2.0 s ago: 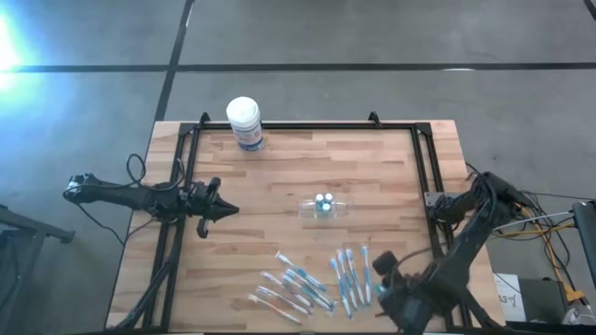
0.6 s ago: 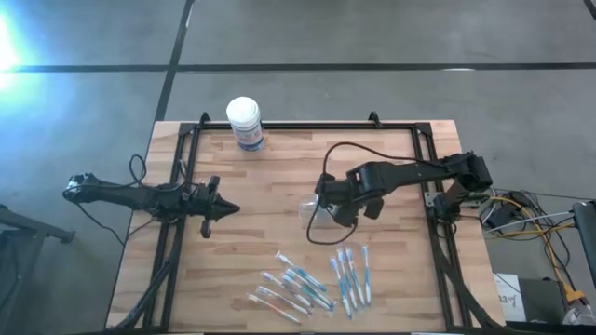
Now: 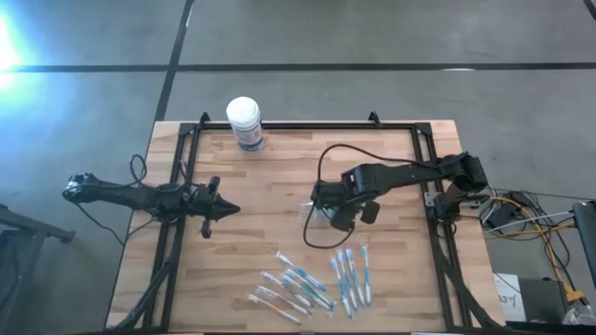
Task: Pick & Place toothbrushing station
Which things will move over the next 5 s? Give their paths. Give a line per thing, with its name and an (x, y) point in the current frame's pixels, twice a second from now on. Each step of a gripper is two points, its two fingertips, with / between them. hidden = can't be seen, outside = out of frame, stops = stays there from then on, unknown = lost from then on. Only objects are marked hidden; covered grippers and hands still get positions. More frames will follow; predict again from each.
robot's left gripper: (240, 210)/(240, 211) (240, 211)/(240, 212) (240, 211)/(240, 212) (240, 211)/(240, 212) (240, 211)/(240, 212) (240, 211)/(240, 212) (241, 210)/(241, 210) (248, 214)/(248, 214) (249, 219)/(249, 219) (249, 222)/(249, 223) (264, 237)/(264, 237)
robot's right gripper: (338, 210)/(334, 208) (337, 203)/(333, 201) (338, 201)/(334, 199) (337, 203)/(333, 201) (338, 204)/(330, 200) (342, 200)/(335, 191) (339, 194)/(338, 187) (355, 207)/(355, 207) (366, 196)/(366, 196) stops

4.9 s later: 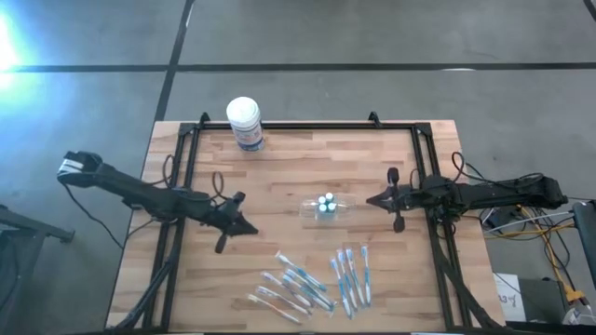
wrapped blue and white toothbrush: (301, 271) (301, 271) (301, 271) (301, 271) (303, 271) (308, 268) (301, 242) (303, 227) (306, 215) (309, 204) (309, 203)
robot's left gripper: (258, 232)/(258, 233) (278, 259)/(278, 260) (289, 255)/(284, 267) (289, 254)/(283, 266) (288, 255)/(286, 260) (285, 251)/(285, 252) (291, 220)/(291, 220) (300, 197)/(300, 197) (301, 188)/(301, 188) stops
robot's right gripper: (366, 201)/(366, 201) (366, 199)/(366, 199) (366, 199)/(366, 199) (366, 199)/(366, 199) (366, 199)/(366, 199) (366, 197)/(366, 197) (361, 200)/(361, 200) (334, 203)/(333, 195) (312, 211)/(312, 194) (307, 213)/(306, 199) (306, 205)/(306, 205)

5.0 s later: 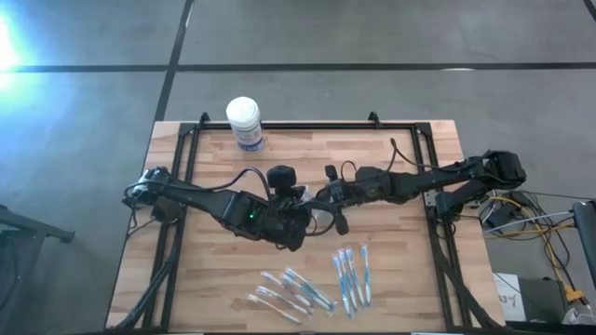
wrapped blue and white toothbrush: (309, 203) (310, 201) (325, 196) (341, 191) (356, 186) (347, 187) (338, 188) (332, 188) stops
robot's left gripper: (303, 186)/(303, 186) (299, 190)/(300, 196) (273, 200)/(275, 206) (269, 224)/(269, 225) (263, 220)/(263, 221) (263, 220)/(263, 221) (263, 221)/(263, 221) (263, 221)/(263, 222) (265, 236)/(265, 237) (292, 267)/(290, 276) (300, 265)/(298, 279)
robot's right gripper: (306, 205)/(306, 205) (309, 204)/(308, 204) (336, 193)/(336, 192) (355, 188)/(355, 188) (354, 189)/(354, 188) (343, 189)/(344, 188) (331, 190)/(332, 190) (336, 190)/(338, 186) (350, 198)/(350, 193) (354, 206)/(354, 203) (354, 208)/(354, 204)

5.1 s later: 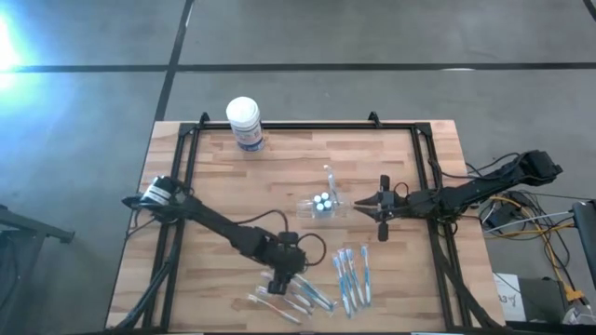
wrapped blue and white toothbrush: (310, 288) (311, 285) (311, 277) (309, 258) (307, 229) (301, 214) (300, 208) (300, 203) (298, 206) (314, 204) (312, 207)
wrapped blue and white toothbrush: (343, 287) (343, 287) (342, 282) (340, 273) stops
robot's left gripper: (299, 267)/(296, 280) (297, 261)/(294, 274) (297, 263)/(296, 265) (291, 250)/(290, 251) (279, 215)/(279, 215) (285, 198)/(285, 199) (286, 196)/(286, 196) (286, 197)/(286, 197) (287, 200)/(287, 202) (276, 207)/(278, 212) (286, 209)/(289, 222)
robot's right gripper: (354, 208)/(354, 204) (354, 208)/(354, 204) (353, 208)/(354, 204) (353, 210)/(353, 206) (348, 217)/(347, 207) (321, 223)/(322, 204) (300, 219)/(302, 202) (300, 209)/(302, 200) (300, 209)/(300, 209) stops

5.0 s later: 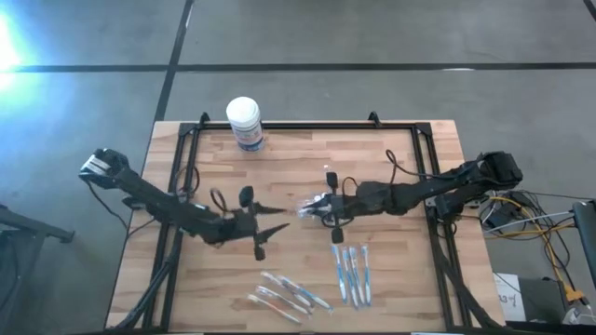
wrapped blue and white toothbrush: (312, 207) (311, 210) (307, 212) (306, 213) (306, 213) (300, 206) (292, 198) (299, 194) stops
robot's left gripper: (286, 209)/(289, 222) (294, 203)/(297, 221) (306, 205)/(308, 223) (308, 207)/(309, 212) (309, 208)/(309, 209) (293, 200)/(293, 201) (293, 193)/(294, 194) (300, 187)/(300, 188) (304, 188)/(304, 189) (302, 182)/(304, 187) (288, 173)/(292, 183)
robot's right gripper: (303, 210)/(303, 210) (301, 213)/(301, 212) (299, 214)/(299, 213) (299, 214)/(299, 213) (300, 218)/(299, 211) (319, 215)/(318, 200) (354, 208)/(353, 203) (359, 207)/(359, 207) stops

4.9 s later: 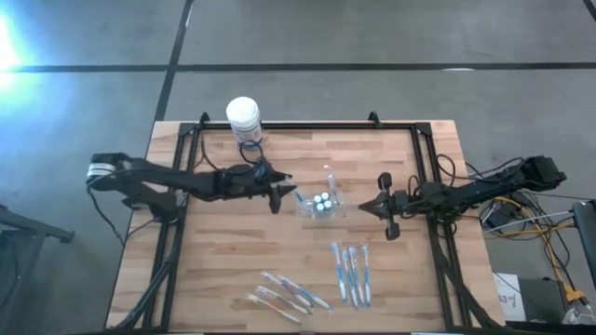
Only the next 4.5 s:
robot's left gripper: (293, 175)/(298, 185) (266, 191)/(267, 204) (258, 214)/(258, 215) (257, 211)/(257, 211) (255, 214)/(255, 214) (254, 222)/(253, 223) (252, 227)/(252, 228) stops
robot's right gripper: (358, 207)/(358, 207) (358, 212)/(358, 211) (358, 214)/(358, 214) (356, 217)/(356, 217) (355, 216)/(355, 216) (371, 241)/(371, 241) (370, 276)/(376, 270) (364, 272)/(371, 267) (361, 277)/(369, 272) (368, 277)/(371, 274)

